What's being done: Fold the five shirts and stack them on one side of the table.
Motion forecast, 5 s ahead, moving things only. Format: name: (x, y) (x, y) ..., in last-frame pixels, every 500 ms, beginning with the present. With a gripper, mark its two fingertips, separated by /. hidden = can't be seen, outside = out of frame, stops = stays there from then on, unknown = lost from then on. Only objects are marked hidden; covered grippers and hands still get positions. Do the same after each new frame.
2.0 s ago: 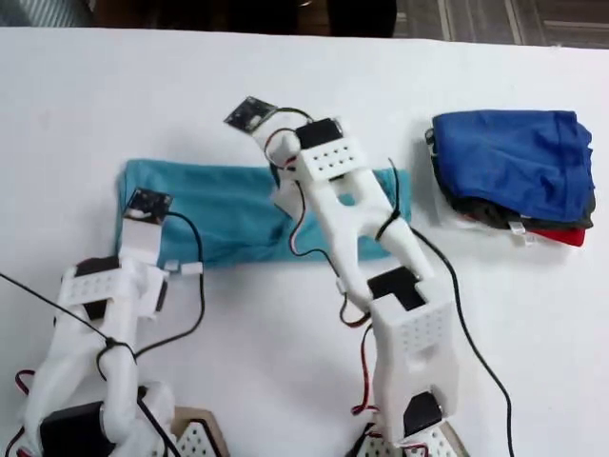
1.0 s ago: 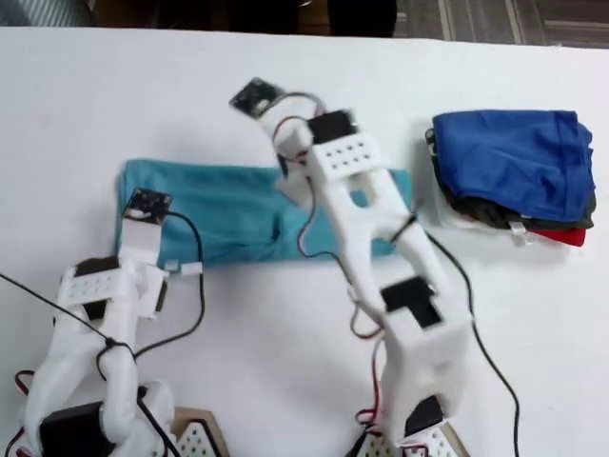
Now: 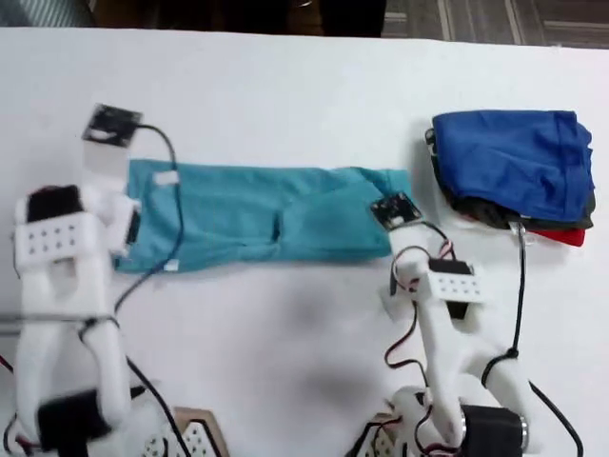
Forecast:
teal shirt: (263, 215) (263, 215) (263, 215) (253, 217) (230, 222) (206, 227) (212, 227) (249, 221) (265, 218) (269, 216) (271, 215)
left gripper: (111, 246)/(128, 249) (114, 237)/(134, 239) (116, 228)/(139, 229) (109, 227)/(130, 226) (85, 237)/(101, 236) (62, 246)/(72, 245) (104, 214)/(114, 212) (224, 195)/(234, 198) (271, 202)/(280, 207) (281, 196)/(289, 201) (302, 194)/(323, 201)

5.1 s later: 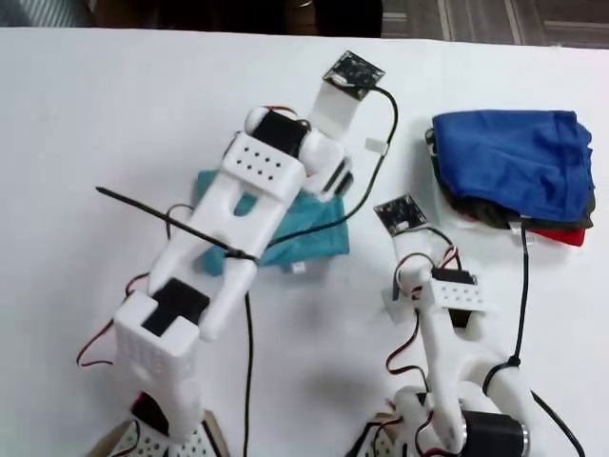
left gripper: (307, 194)/(331, 202) (198, 146)/(221, 150) (118, 217)/(139, 220) (92, 280)/(111, 281) (101, 327)/(116, 327) stops
right gripper: (394, 317)/(403, 313) (394, 317)/(403, 313) (357, 261)/(373, 253) (298, 226)/(317, 215) (237, 209)/(258, 196) (236, 212)/(253, 200) (256, 202)/(266, 195) (248, 207)/(266, 195) (248, 213)/(266, 202) (263, 206)/(272, 200) (274, 188)/(288, 181)

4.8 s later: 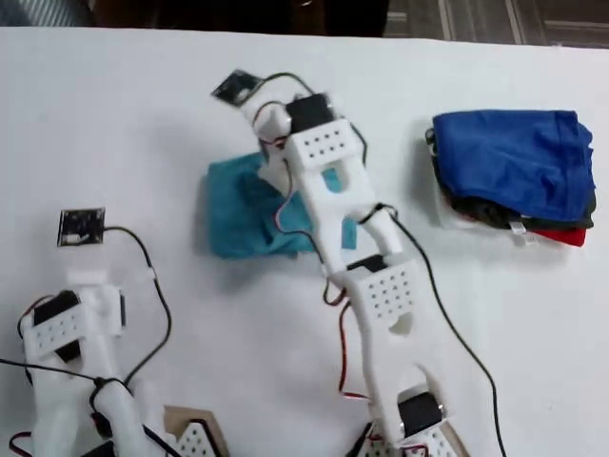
teal shirt: (282, 203) (275, 212) (275, 213) (275, 213) (276, 213) (280, 211) (283, 211) (284, 214) stops
right gripper: (274, 188)/(284, 182) (275, 189)/(294, 179) (238, 208)/(262, 192) (245, 218)/(262, 207) (262, 209)/(271, 203) (296, 192)/(306, 187) (315, 185)/(328, 179) (315, 181)/(334, 172) (315, 177)/(336, 167) (311, 175)/(331, 166) (307, 172)/(325, 165)

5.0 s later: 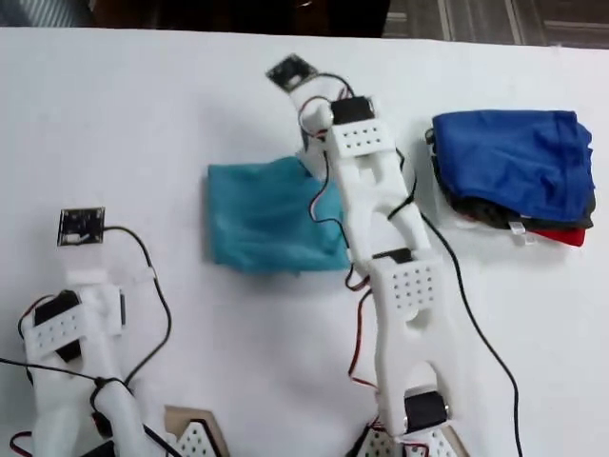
left gripper: (102, 328)/(117, 328) (102, 328)/(117, 328) (113, 269)/(130, 269) (171, 199)/(188, 201) (197, 192)/(211, 194) (207, 190)/(219, 192) (199, 194)/(210, 195) (214, 244)/(227, 246) (209, 256)/(223, 259) (193, 235)/(208, 237) (158, 224)/(174, 225)
right gripper: (307, 172)/(325, 165) (330, 164)/(343, 159) (338, 151)/(351, 147) (336, 242)/(350, 235) (336, 272)/(349, 265) (341, 265)/(354, 258) (351, 214)/(366, 210) (341, 189)/(354, 185) (337, 180)/(354, 177) (333, 177)/(356, 173) (305, 197)/(325, 193)

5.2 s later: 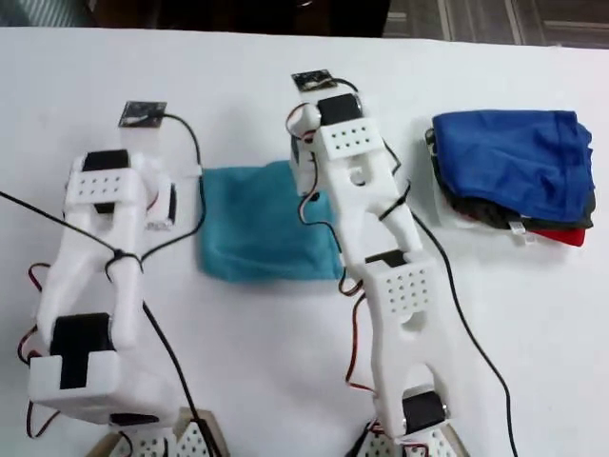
teal shirt: (275, 222) (275, 222) (275, 225) (275, 225) (279, 224) (289, 221) (297, 217) (298, 214) (304, 215) (363, 177) (442, 147)
left gripper: (150, 230)/(167, 231) (149, 232)/(166, 233) (150, 239)/(167, 240) (139, 228)/(156, 229) (129, 227)/(147, 227) (122, 239)/(139, 239) (115, 249)/(132, 248) stops
right gripper: (300, 198)/(321, 195) (299, 202)/(319, 199) (295, 222)/(315, 218) (299, 223)/(314, 219) (302, 221)/(315, 217) (307, 215)/(318, 211) (312, 209)/(323, 205) (319, 209)/(331, 205) (331, 211)/(343, 207) (375, 172)/(387, 167) (453, 147)/(465, 142)

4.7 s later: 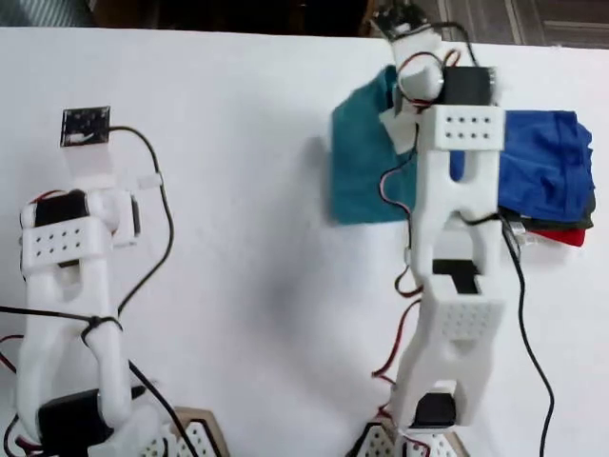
teal shirt: (400, 150) (470, 144) (502, 147) (518, 145) (527, 146) (530, 147) (530, 147) (529, 148) (530, 150) (529, 153) (528, 155)
right gripper: (400, 145)/(412, 140) (488, 149)/(501, 144) (540, 156)/(551, 151) (556, 159)/(567, 155) (563, 162)/(580, 155) (545, 153)/(568, 145) (491, 153)/(511, 149) (468, 169)/(483, 166) (492, 160)/(508, 155) (493, 171)/(508, 167) (472, 197)/(485, 194)

